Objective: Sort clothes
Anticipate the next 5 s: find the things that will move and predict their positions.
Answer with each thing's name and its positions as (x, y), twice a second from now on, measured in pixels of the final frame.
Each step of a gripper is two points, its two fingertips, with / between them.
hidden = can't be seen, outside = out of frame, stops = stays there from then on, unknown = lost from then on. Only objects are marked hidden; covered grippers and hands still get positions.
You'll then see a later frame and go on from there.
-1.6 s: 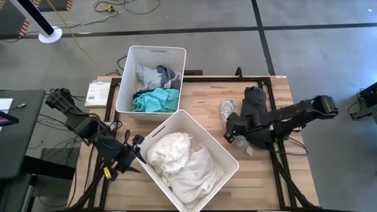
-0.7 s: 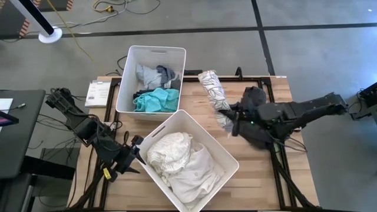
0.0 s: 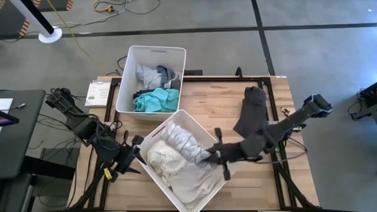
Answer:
white patterned cloth: (188, 145) (193, 155) (197, 163) (199, 165) stops
dark gray garment: (254, 119) (254, 119) (254, 119) (254, 119) (254, 119) (254, 119) (254, 119) (253, 119) (251, 118) (249, 117) (243, 115)
robot's left gripper: (145, 165)/(140, 173) (145, 165)/(140, 173) (145, 165)/(140, 172) (145, 164)/(140, 172) (146, 164)/(142, 171) (146, 168)/(141, 175) (146, 168)/(141, 175) (146, 169)/(141, 176) (144, 172)/(139, 179) (143, 173)/(138, 180) (147, 169)/(142, 177)
robot's right gripper: (199, 158)/(198, 155) (202, 168)/(201, 164) (205, 175)/(202, 162) (211, 151)/(212, 137) (239, 117)/(249, 109) (249, 112)/(261, 108) (255, 114)/(267, 112) (255, 112)/(266, 110) (245, 110)/(255, 107) (241, 115)/(249, 111) (236, 110)/(237, 110)

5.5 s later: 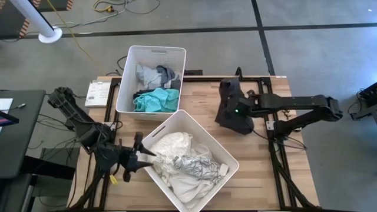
dark gray garment: (233, 108) (224, 99) (215, 98) (200, 105) (189, 109) (182, 104) (178, 92) (170, 77) (164, 74) stops
robot's left gripper: (155, 156)/(153, 165) (166, 140)/(164, 153) (176, 113)/(176, 131) (177, 95)/(176, 112) (180, 92)/(180, 109) (182, 99)/(181, 109) (179, 89)/(179, 90) (164, 71)/(164, 72) (148, 62)/(149, 63) (138, 55)/(139, 56) (142, 64)/(146, 69)
robot's right gripper: (229, 102)/(230, 102) (223, 99)/(224, 98) (218, 101)/(219, 100) (205, 113)/(205, 112) (191, 118)/(190, 116) (182, 110)/(182, 109) (182, 96)/(183, 93) (176, 82)/(177, 80) (167, 84)/(168, 82) (177, 91)/(181, 84) (176, 98)/(181, 89)

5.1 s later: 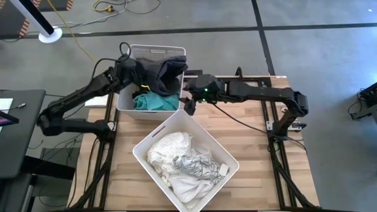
dark gray garment: (161, 74) (159, 76) (157, 78) stops
robot's left gripper: (142, 64)/(147, 70) (138, 72)/(143, 80) (144, 72)/(148, 81) (158, 80)/(160, 87) (159, 80)/(162, 87) (145, 73)/(148, 81) (120, 99)/(120, 109) (116, 112)/(114, 120) (124, 119)/(121, 127) (125, 123)/(120, 131) (125, 126)/(121, 135)
robot's right gripper: (177, 99)/(182, 90) (183, 112)/(186, 101) (189, 134)/(190, 121) (193, 146)/(194, 133) (198, 156)/(198, 143) (205, 152)/(206, 138) (233, 150)/(233, 135) (245, 142)/(246, 128) (250, 133)/(251, 121) (265, 134)/(260, 121) (259, 141)/(254, 129)

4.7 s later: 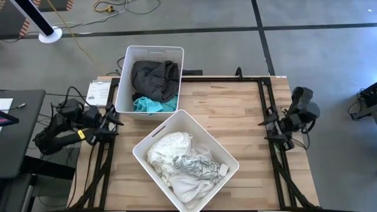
robot's left gripper: (124, 125)/(119, 133) (130, 130)/(125, 138) (139, 133)/(134, 140) (142, 137)/(136, 144) (142, 139)/(136, 145) stops
robot's right gripper: (265, 139)/(259, 126) (256, 143)/(252, 132) (253, 141)/(250, 132) (248, 139)/(246, 131) (247, 135)/(245, 127) (247, 144)/(244, 135) (240, 138)/(239, 130) stops

